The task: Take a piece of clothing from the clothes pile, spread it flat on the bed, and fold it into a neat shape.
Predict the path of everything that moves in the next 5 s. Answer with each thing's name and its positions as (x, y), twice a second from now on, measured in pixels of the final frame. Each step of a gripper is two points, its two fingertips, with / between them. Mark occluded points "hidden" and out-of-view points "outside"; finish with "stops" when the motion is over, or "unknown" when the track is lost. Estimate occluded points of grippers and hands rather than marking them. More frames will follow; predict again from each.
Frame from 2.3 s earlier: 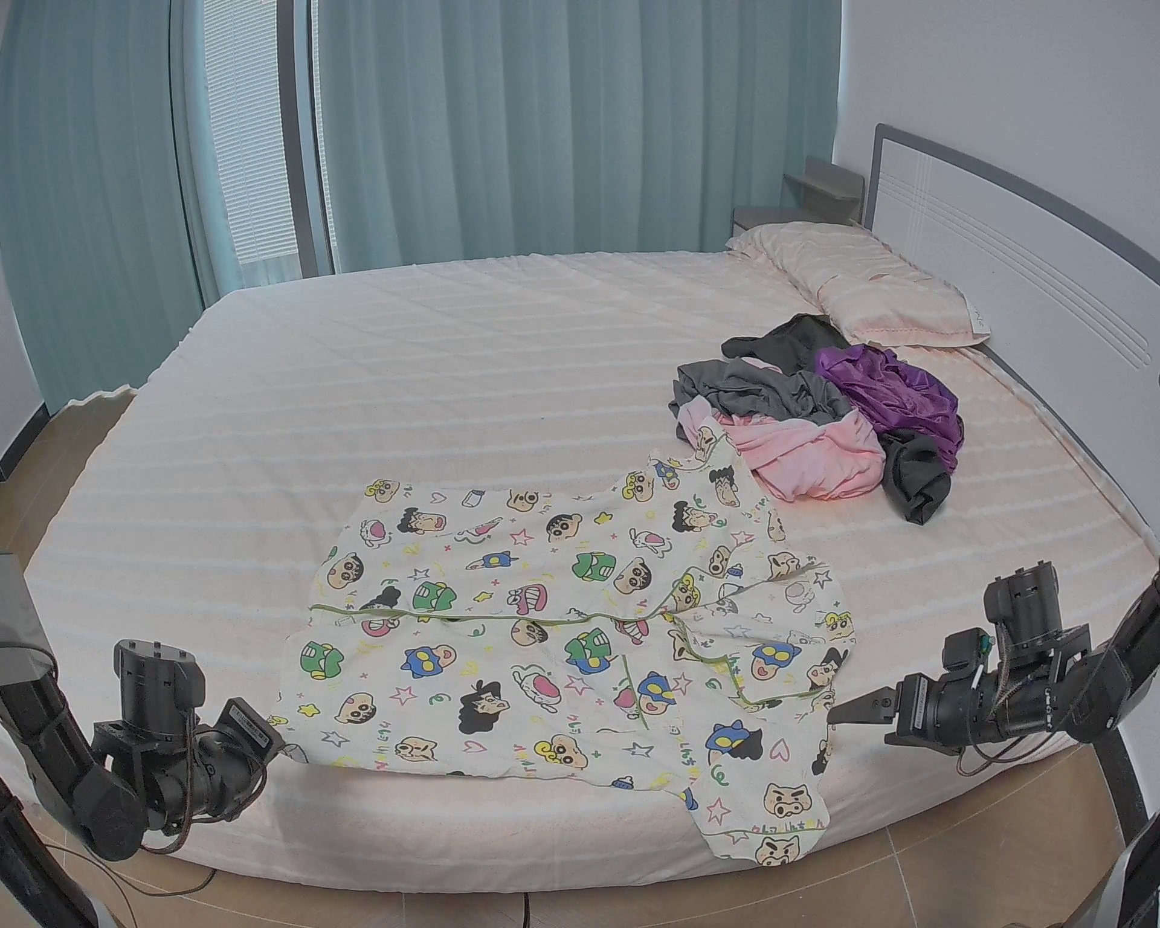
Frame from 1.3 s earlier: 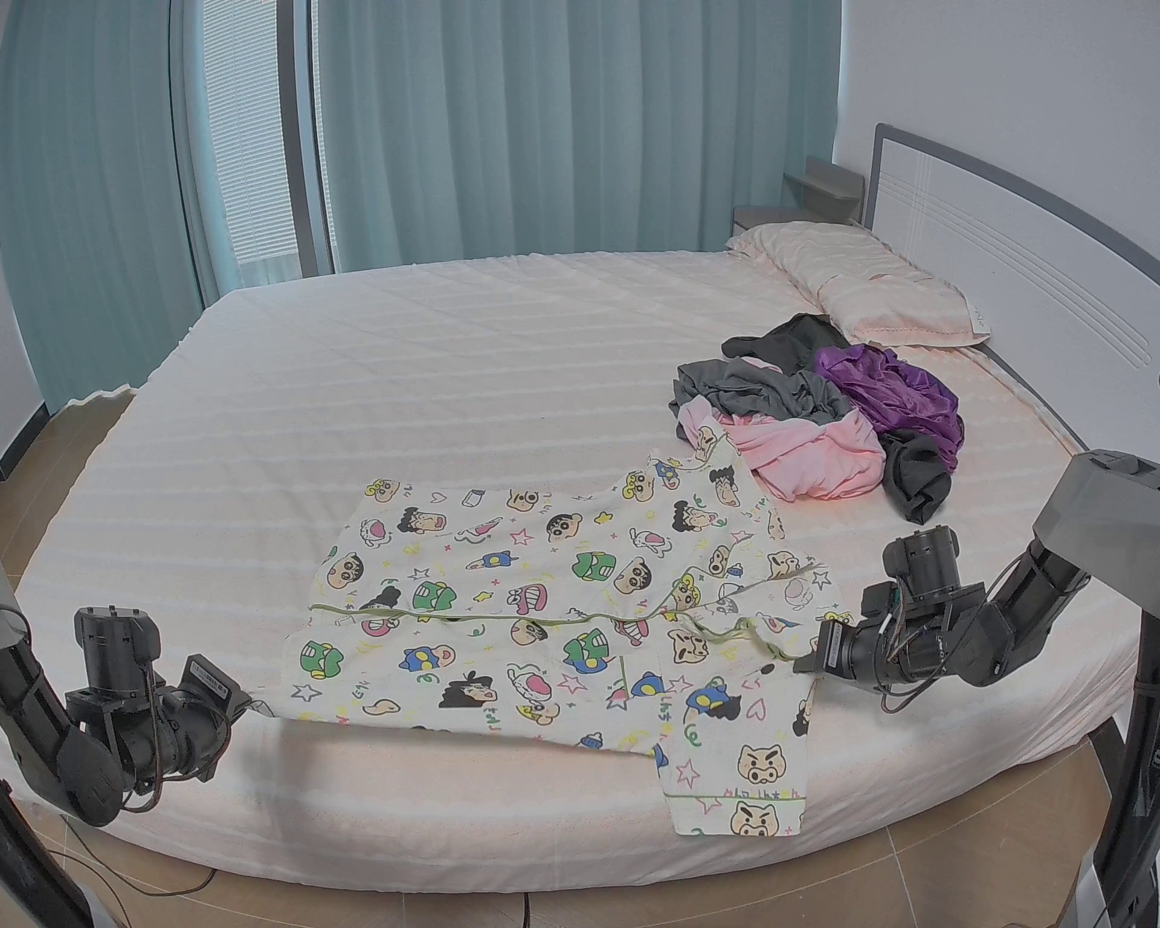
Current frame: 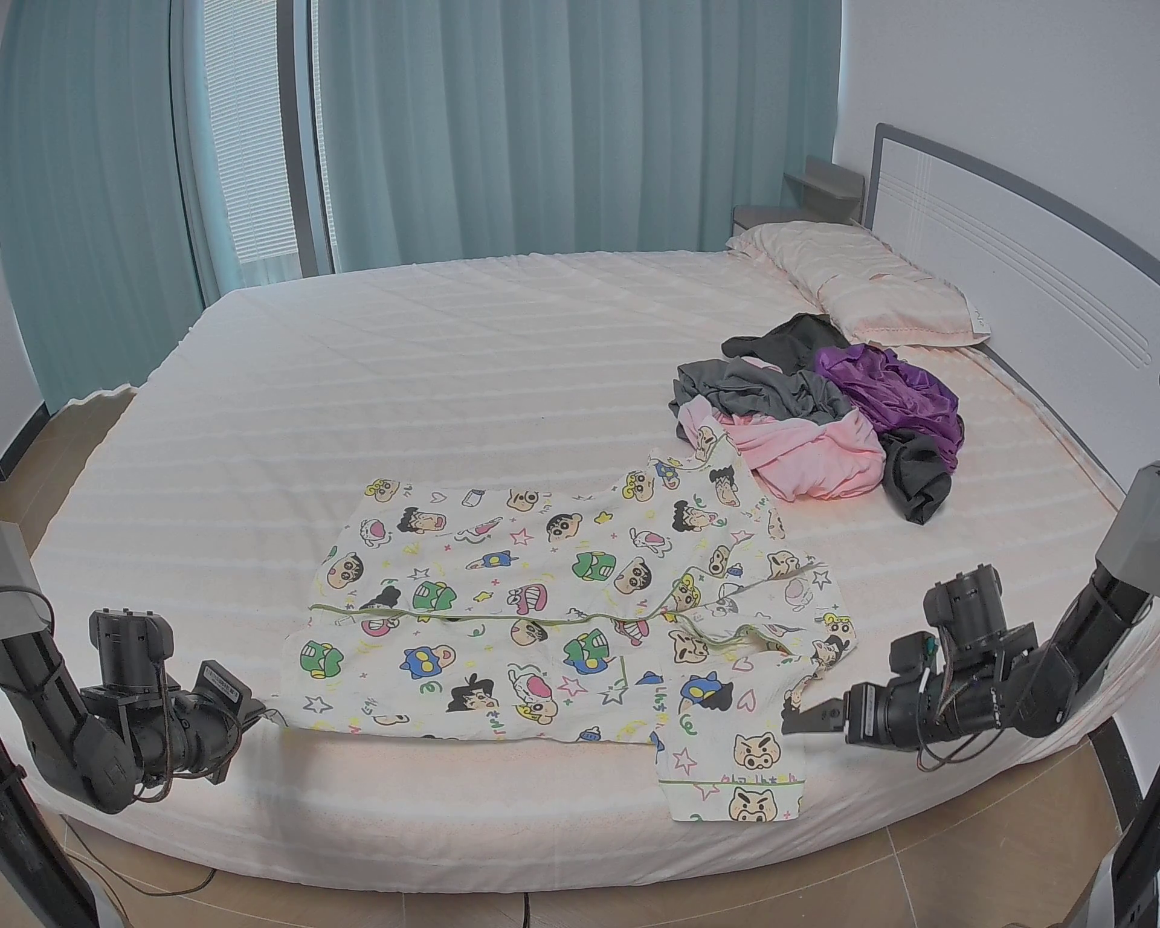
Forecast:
cartoon-print pajama shirt: (580, 616) (580, 616) (580, 616) (580, 616) (582, 622) (584, 636) (585, 657) (588, 681) (592, 687) (592, 681) (590, 673)
robot's left gripper: (259, 710)/(261, 706) (260, 711)/(262, 707) (261, 711)/(262, 706) (261, 709)/(263, 705) (266, 718)/(267, 714) (269, 743)/(272, 740) (269, 806)/(272, 804) (276, 861)/(280, 859) (270, 832)/(274, 830) (278, 846)/(282, 844) (283, 774)/(287, 772)
robot's right gripper: (785, 722)/(848, 734) (760, 795)/(824, 794) (744, 797)/(809, 796) (759, 794)/(786, 794) (783, 796)/(787, 796) (842, 822)/(846, 822) (871, 841)/(874, 841) (894, 851)/(898, 851) (912, 859)/(915, 858) (910, 856)/(913, 855) (902, 782)/(905, 782)

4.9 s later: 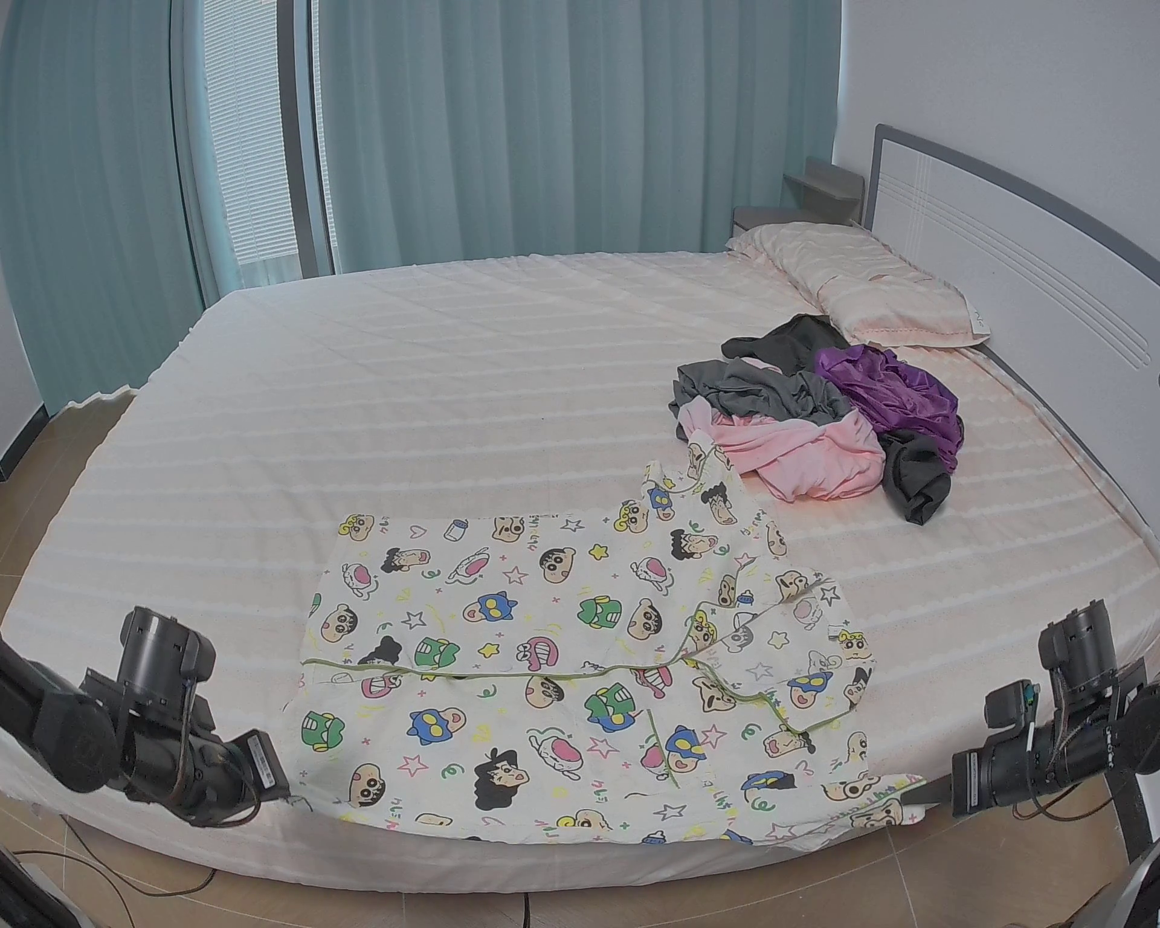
cartoon-print pajama shirt: (591, 676) (587, 660) (585, 645) (585, 637) (584, 630) stops
robot's left gripper: (281, 796)/(285, 794) (298, 723)/(301, 720) (302, 683)/(305, 679) (318, 653)/(321, 649) (321, 636)/(323, 632) (324, 633)/(326, 629) (326, 633)/(328, 629) (314, 652)/(340, 607) (286, 672)/(323, 598) (281, 687)/(311, 604) (288, 689)/(318, 605)
robot's right gripper: (905, 799)/(908, 799) (891, 730)/(894, 731) (877, 684)/(880, 685) (851, 644)/(854, 645) (832, 612)/(835, 614) (817, 597)/(821, 599) (807, 593)/(810, 595) (797, 591)/(812, 602) (801, 545)/(844, 610) (771, 582)/(823, 642) (767, 593)/(808, 636)

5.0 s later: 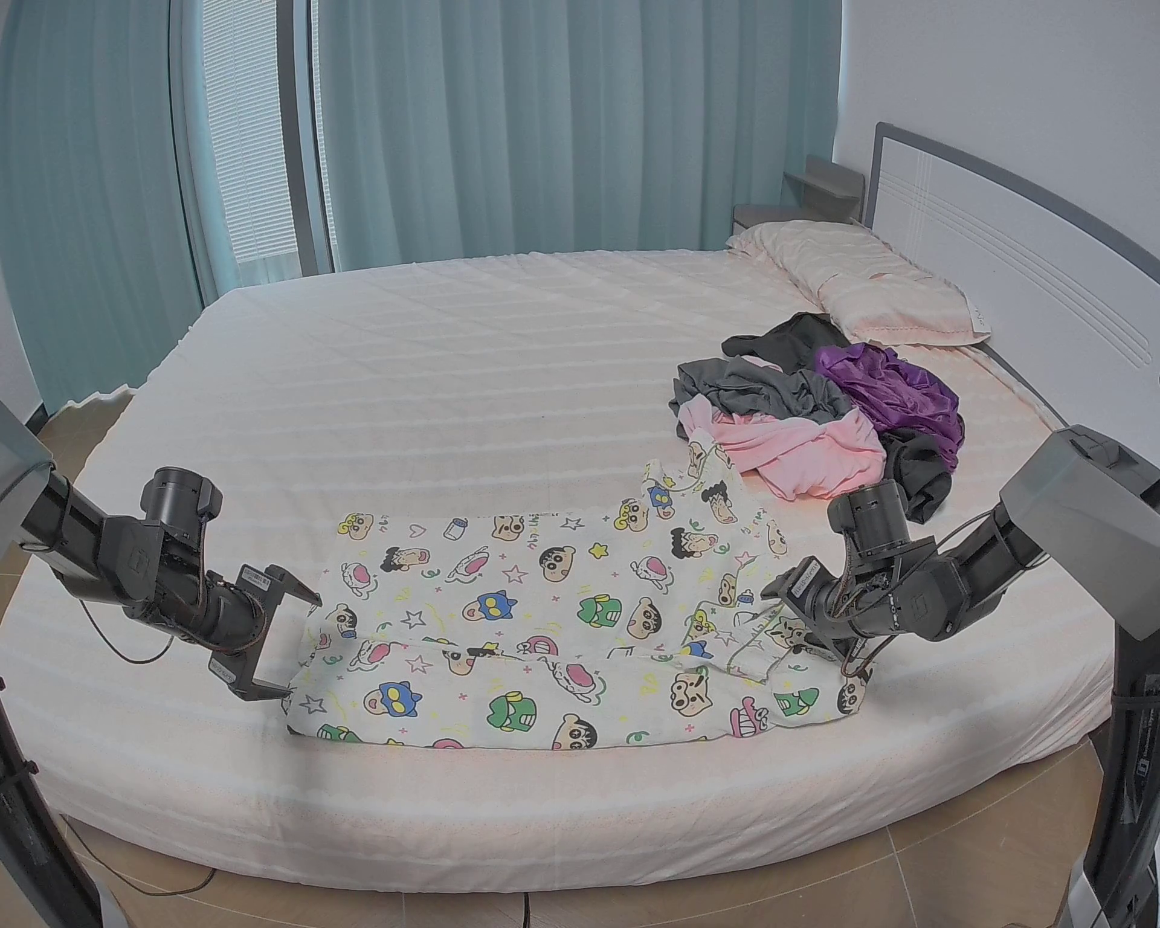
robot's right gripper: (767, 593)/(808, 636) (793, 615)/(796, 618) (799, 588)/(803, 591) (797, 569)/(801, 572) (803, 619)/(807, 622) (776, 631)/(856, 674) (724, 601)/(806, 653) (607, 621)/(689, 665) (590, 640)/(670, 676) (588, 664)/(671, 694) (579, 626)/(659, 660)

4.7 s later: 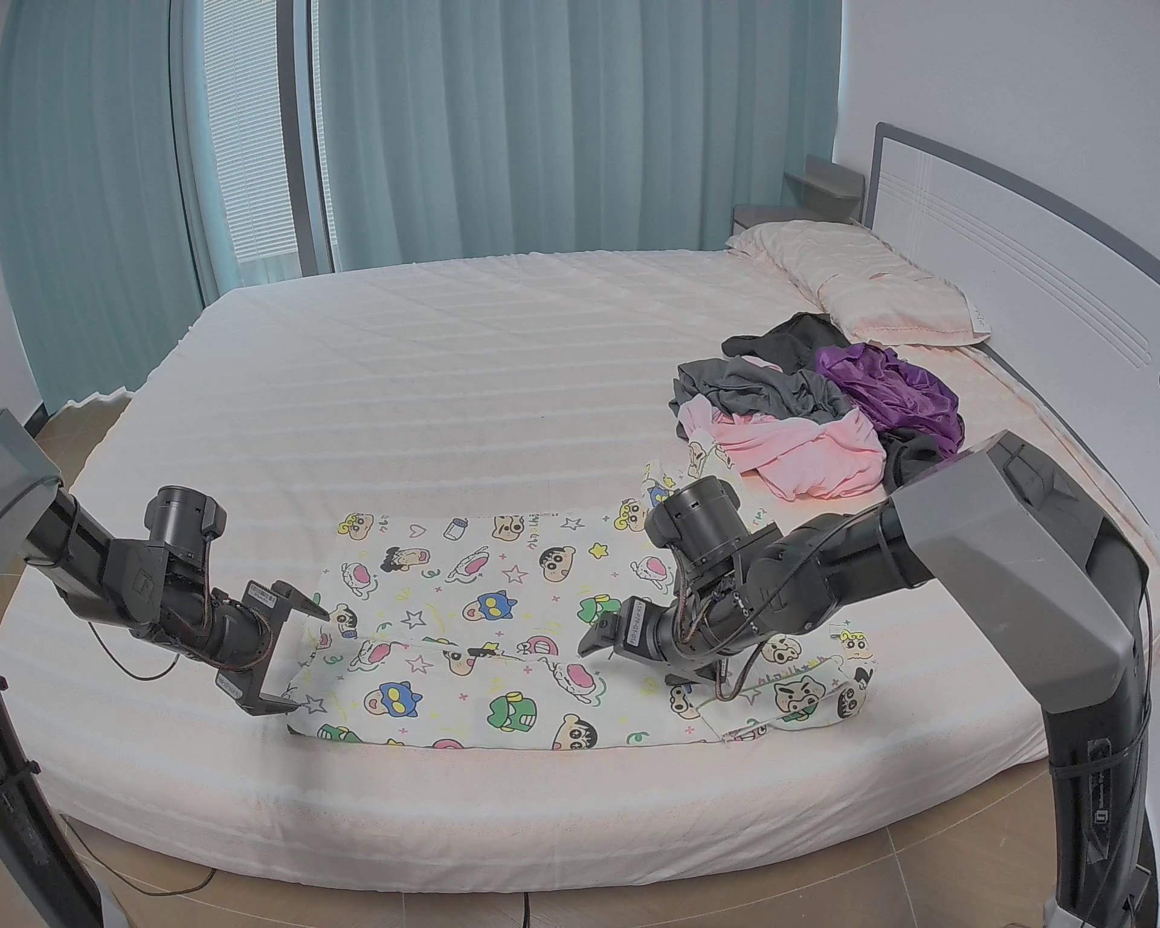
robot's right gripper: (586, 648)/(668, 678) (575, 609)/(653, 647) (617, 602)/(697, 644) (729, 656)/(799, 703) (797, 650)/(848, 713) (782, 642)/(833, 704) (805, 674)/(811, 682) (810, 688)/(813, 691) (812, 708)/(816, 711) (771, 697)/(834, 749) (692, 649)/(757, 702)

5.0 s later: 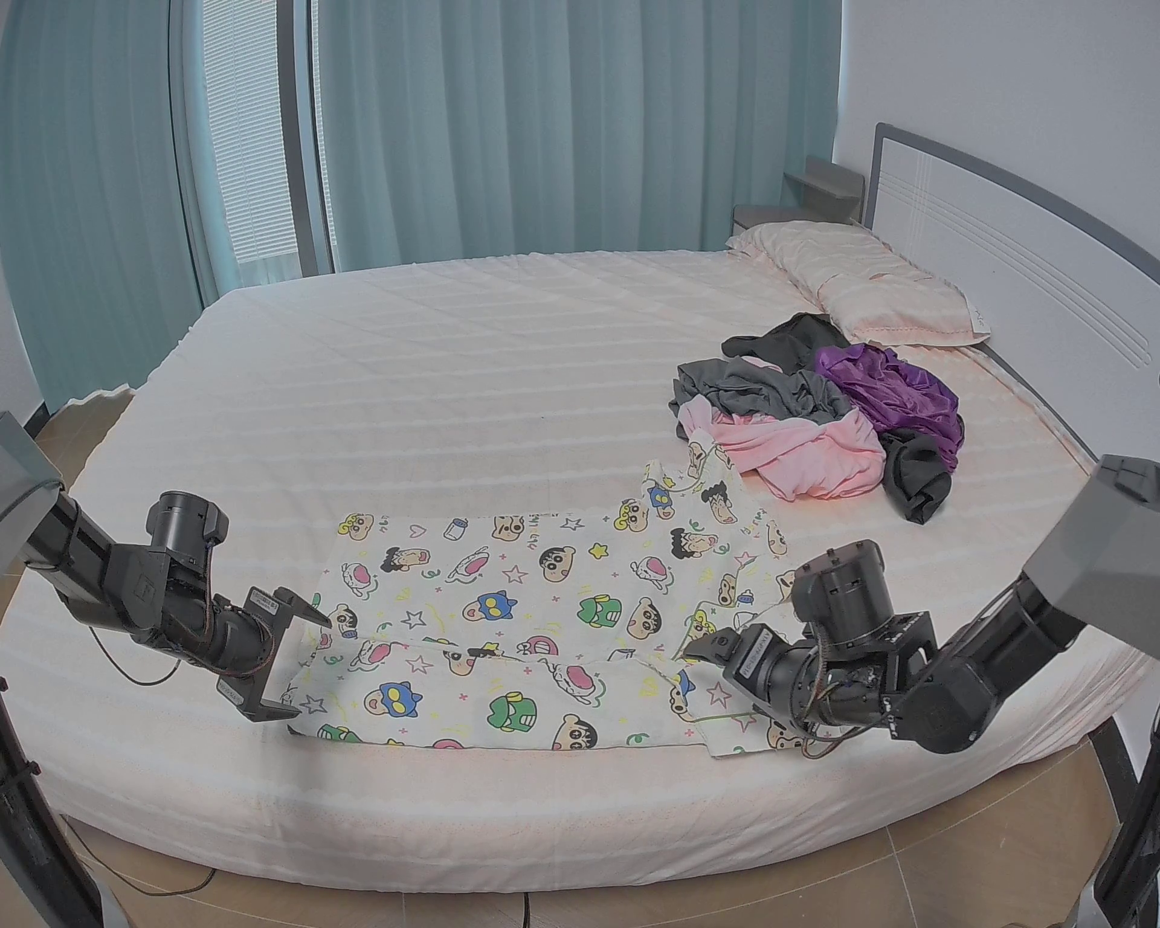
cartoon-print pajama shirt: (584, 627) (584, 627) (585, 648) (585, 683) (597, 697) (615, 699) (622, 715) (622, 729) stops
robot's left gripper: (297, 709)/(327, 626) (297, 707)/(327, 624) (294, 692)/(323, 605) (295, 690)/(324, 603) (295, 690)/(323, 603) (296, 693)/(325, 605) (305, 690)/(339, 604) (301, 621)/(361, 574) (326, 600)/(388, 575) (342, 607)/(395, 591) (362, 601)/(365, 600)
robot's right gripper: (692, 649)/(757, 702) (691, 630)/(753, 681) (754, 616)/(817, 665) (815, 617)/(872, 663) (819, 617)/(875, 664) (818, 616)/(874, 663) (818, 618)/(875, 664) (817, 622)/(875, 667) (814, 633)/(872, 675) (810, 637)/(869, 679) (799, 583)/(851, 628)

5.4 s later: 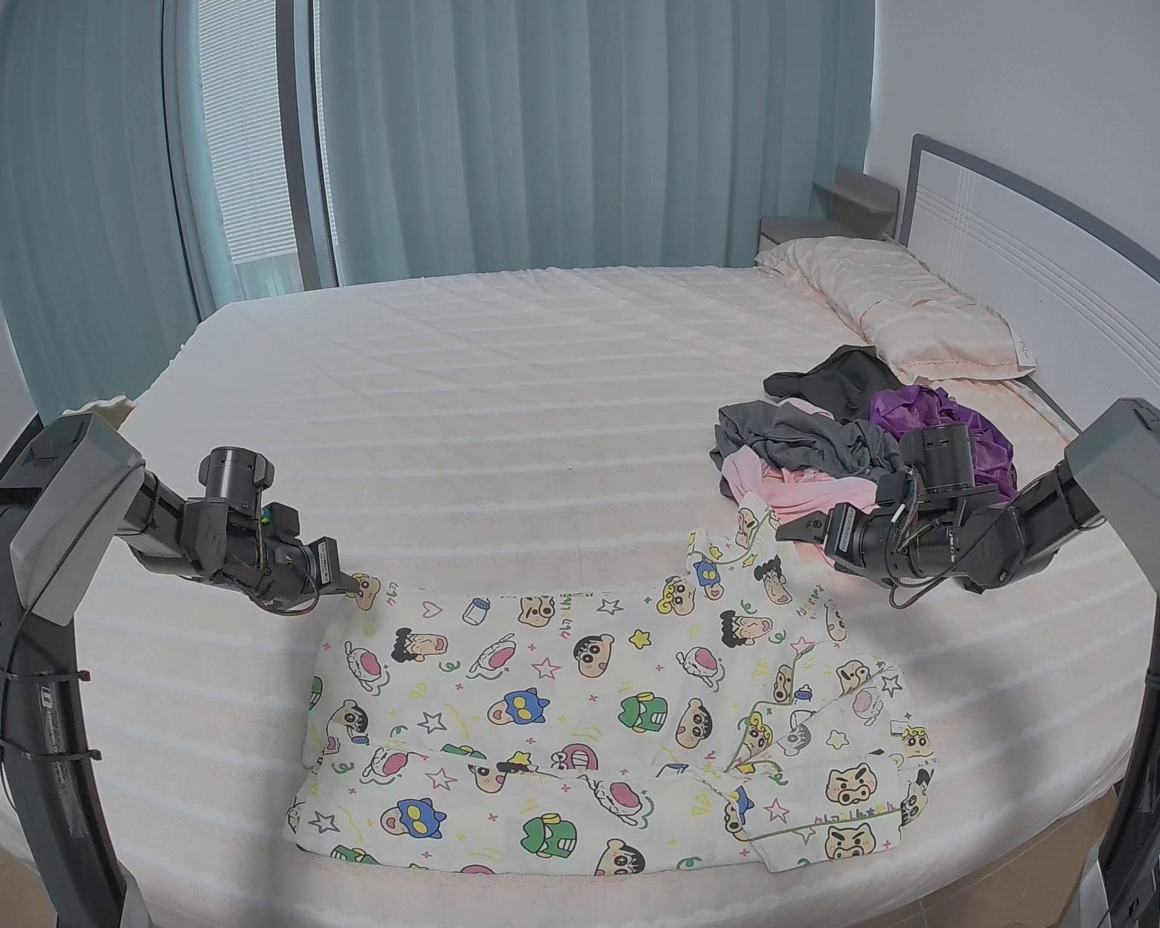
robot's left gripper: (353, 589)/(356, 588) (329, 575)/(332, 574) (311, 574)/(314, 572) (318, 573)/(322, 571) (318, 568)/(321, 566) (315, 560)/(318, 558) (317, 541)/(320, 539) (322, 556)/(325, 554) (320, 573)/(323, 571) (314, 584)/(318, 582) (308, 620)/(311, 619)
robot's right gripper: (781, 534)/(837, 566) (775, 557)/(827, 570) (756, 557)/(803, 568) (759, 570)/(770, 573) (782, 567)/(785, 568) (799, 544)/(801, 545) (805, 531)/(808, 532) (805, 529)/(807, 530) (815, 540)/(817, 541) (823, 590)/(825, 591) (831, 630)/(834, 630)

